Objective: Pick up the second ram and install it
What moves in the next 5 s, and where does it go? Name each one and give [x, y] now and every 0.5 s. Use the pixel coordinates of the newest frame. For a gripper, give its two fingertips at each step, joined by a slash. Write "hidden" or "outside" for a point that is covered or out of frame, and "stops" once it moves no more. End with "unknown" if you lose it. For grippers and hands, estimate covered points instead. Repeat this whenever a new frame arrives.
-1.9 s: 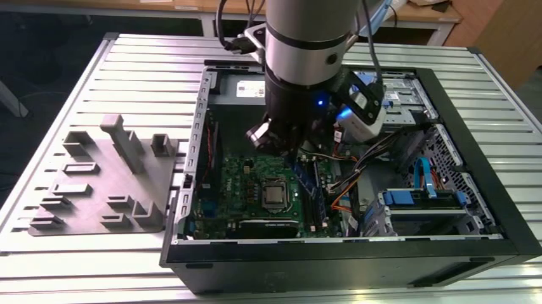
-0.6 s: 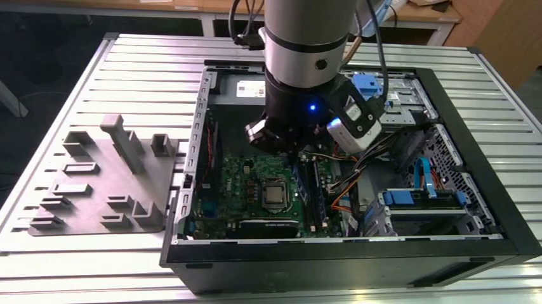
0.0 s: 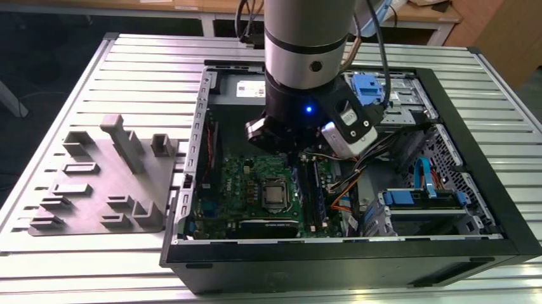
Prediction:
dark RAM stick: [293, 164] [294, 164] [294, 165] [295, 165] [298, 167] [302, 168] [302, 170] [304, 172] [307, 174] [309, 177] [310, 178]
gripper: [293, 167]/[293, 167] [293, 168]/[293, 168] [293, 169]/[293, 169] [294, 169]/[294, 169] [300, 169]/[300, 169] [300, 171]/[300, 171] [300, 173]/[300, 173] [302, 174]/[302, 174] [306, 174]/[306, 174] stops

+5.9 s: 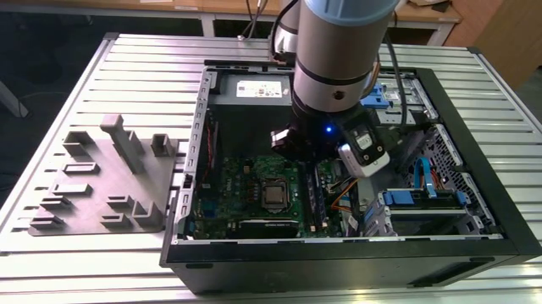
dark RAM stick: [312, 179] [314, 181] [316, 183] [316, 185] [314, 186] [313, 187] stops
gripper: [311, 174]/[311, 174] [314, 174]/[314, 174] [316, 176]/[316, 176] [315, 179]/[315, 179] [314, 179]/[314, 179] [313, 182]/[313, 182] [313, 183]/[313, 183] stops

